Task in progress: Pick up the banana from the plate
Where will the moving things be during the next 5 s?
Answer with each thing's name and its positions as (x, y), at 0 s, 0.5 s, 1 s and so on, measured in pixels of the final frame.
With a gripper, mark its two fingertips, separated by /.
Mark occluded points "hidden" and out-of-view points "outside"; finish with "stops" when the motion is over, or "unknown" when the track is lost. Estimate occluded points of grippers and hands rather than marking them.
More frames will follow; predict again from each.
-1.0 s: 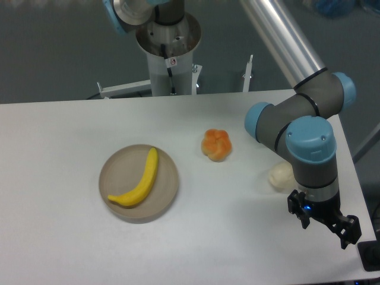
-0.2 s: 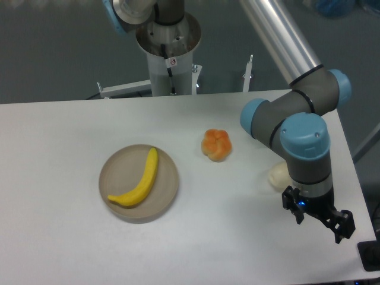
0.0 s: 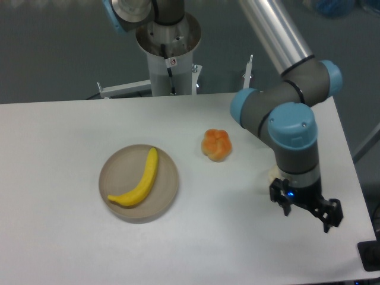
yellow banana: (141, 184) (141, 184) (141, 184) (141, 184) (141, 184) (141, 184) (141, 184) (140, 183) (159, 181) (203, 178) (246, 176)
gripper: (331, 233)/(294, 217) (269, 199)/(235, 186) (217, 189)/(184, 179) (183, 185)/(152, 175) (167, 182)/(139, 171) (163, 183)/(135, 171) (160, 183)/(136, 173) (154, 182)/(142, 176) (154, 183)/(143, 178) (203, 185)/(192, 181) (263, 174)/(251, 169)

